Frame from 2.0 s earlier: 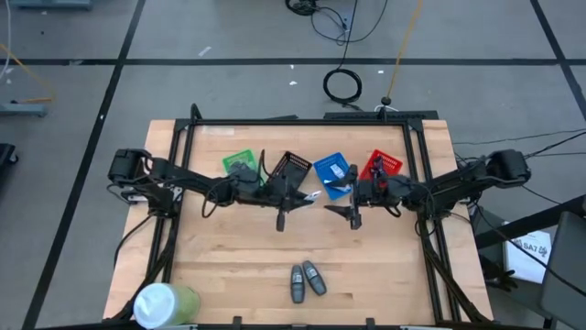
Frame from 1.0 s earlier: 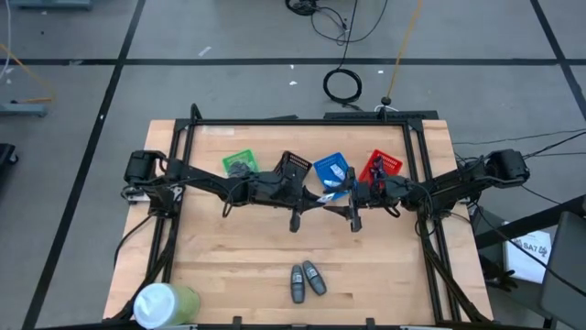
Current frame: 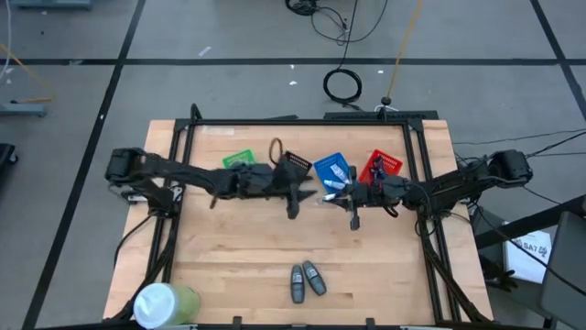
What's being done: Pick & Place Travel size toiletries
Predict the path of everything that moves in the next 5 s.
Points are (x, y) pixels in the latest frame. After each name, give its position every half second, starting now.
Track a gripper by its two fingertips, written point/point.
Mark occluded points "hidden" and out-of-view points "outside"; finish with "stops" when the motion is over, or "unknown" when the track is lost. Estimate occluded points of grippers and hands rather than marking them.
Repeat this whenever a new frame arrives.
small white toothpaste tube: (332, 196) (342, 179) (344, 169) (335, 171) (329, 172) stops
gray roll-on deodorant: (314, 278) (314, 278) (314, 278) (314, 278) (314, 278) (314, 278) (316, 270) (320, 258) (325, 254) (328, 253) hidden
robot's left gripper: (315, 179)/(318, 191) (274, 163)/(283, 177) (266, 165)/(274, 176) (266, 166)/(275, 177) (266, 166)/(275, 177) (264, 163)/(274, 175) (263, 167)/(273, 177) (263, 171)/(272, 181) (264, 173)/(274, 183) (269, 174)/(278, 185) (270, 175)/(278, 186)
robot's right gripper: (323, 198)/(323, 197) (340, 170)/(340, 169) (338, 168)/(338, 167) (336, 171)/(340, 164) (325, 216)/(324, 201) (324, 273)/(321, 257) (317, 306)/(313, 290) (319, 292)/(317, 276) (325, 261)/(323, 247) (327, 271)/(322, 255) (333, 276)/(328, 260)

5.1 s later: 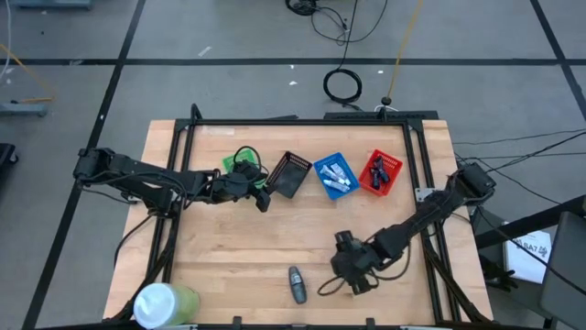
gray roll-on deodorant: hidden (355, 249) (357, 248) (346, 242) (331, 236) (329, 235) (328, 235) (327, 235) (300, 198) (287, 169) (289, 172)
robot's left gripper: (269, 175)/(278, 186) (269, 175)/(278, 186) (269, 175)/(278, 186) (277, 184)/(285, 196) (304, 212)/(302, 230) (326, 223)/(323, 243) (333, 226)/(331, 246) (333, 228)/(331, 242) (307, 192)/(311, 204) (292, 159)/(298, 167) (288, 166)/(294, 173)
robot's right gripper: (339, 277)/(333, 260) (359, 256)/(360, 240) (358, 260)/(360, 246) (351, 261)/(352, 249) (323, 243)/(325, 229) (320, 241)/(322, 227) (320, 242)/(321, 228) (320, 243)/(322, 226) (325, 244)/(327, 226) stops

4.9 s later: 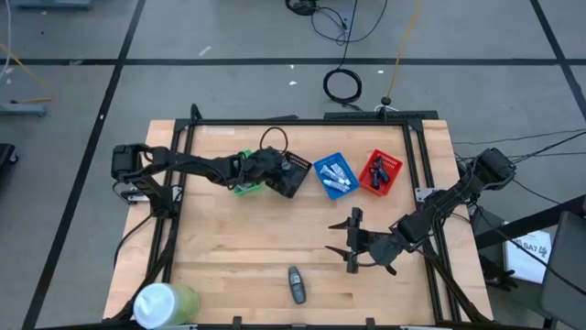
gray roll-on deodorant: (297, 285) (297, 285) (297, 285) (304, 272) (312, 258) (317, 246) (316, 239) (316, 240) (316, 240) (315, 234) (312, 215)
robot's left gripper: (288, 166)/(293, 173) (285, 162)/(297, 176) (298, 189)/(300, 205) (283, 280)/(277, 298) (298, 297)/(294, 309) (317, 254)/(317, 263) (293, 236)/(293, 247) (278, 220)/(281, 230) (276, 217)/(279, 228) (278, 221)/(281, 232) (302, 222)/(306, 231)
robot's right gripper: (325, 246)/(327, 229) (325, 246)/(327, 229) (325, 261)/(324, 243) (325, 264)/(324, 245) (325, 262)/(323, 244) (327, 262)/(325, 244) (321, 249)/(320, 232) (320, 246)/(317, 228) (320, 247)/(317, 234) (317, 240)/(315, 227) (311, 220)/(314, 208)

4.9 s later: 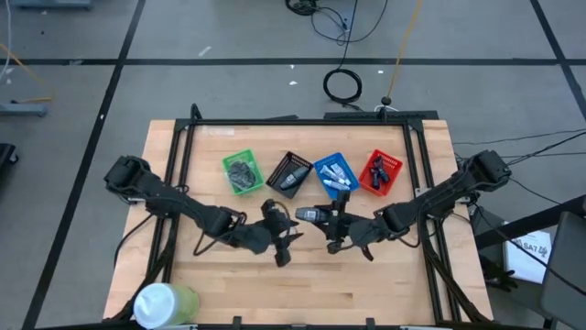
gray roll-on deodorant: (312, 215) (314, 216) (314, 217) (314, 218) (314, 218) (313, 216) (297, 197) (284, 178) stops
robot's left gripper: (300, 223)/(303, 233) (302, 211)/(308, 224) (310, 213)/(317, 232) (311, 212)/(318, 229) (313, 213)/(318, 226) (313, 215)/(316, 222) (295, 195)/(299, 201) (276, 170)/(281, 175) (281, 167)/(286, 172) (277, 162)/(290, 178) (271, 170)/(280, 194)
robot's right gripper: (311, 222)/(314, 209) (314, 219)/(317, 207) (314, 223)/(317, 210) (312, 224)/(316, 211) (312, 224)/(316, 211) (313, 225)/(316, 211) (315, 239)/(321, 214) (318, 243)/(323, 220) (318, 243)/(323, 220) (318, 243)/(323, 220) (336, 254)/(337, 228)

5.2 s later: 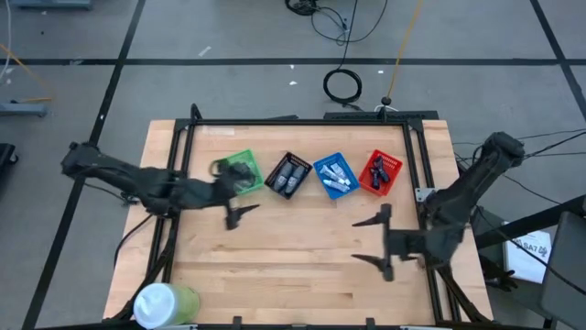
robot's left gripper: (259, 177)/(264, 203) (244, 193)/(244, 219) (238, 200)/(235, 224) (232, 199)/(228, 224) (231, 200)/(226, 224) (231, 199)/(225, 224) (232, 200)/(226, 224) (230, 191)/(226, 215) stops
robot's right gripper: (350, 255)/(350, 227) (371, 252)/(366, 226) (380, 257)/(367, 235) (391, 254)/(375, 233) (388, 240)/(374, 219) (372, 217)/(367, 196) (373, 216)/(366, 196) (372, 213)/(366, 193) (369, 212)/(364, 192) (366, 205)/(364, 186) (367, 205)/(364, 186)

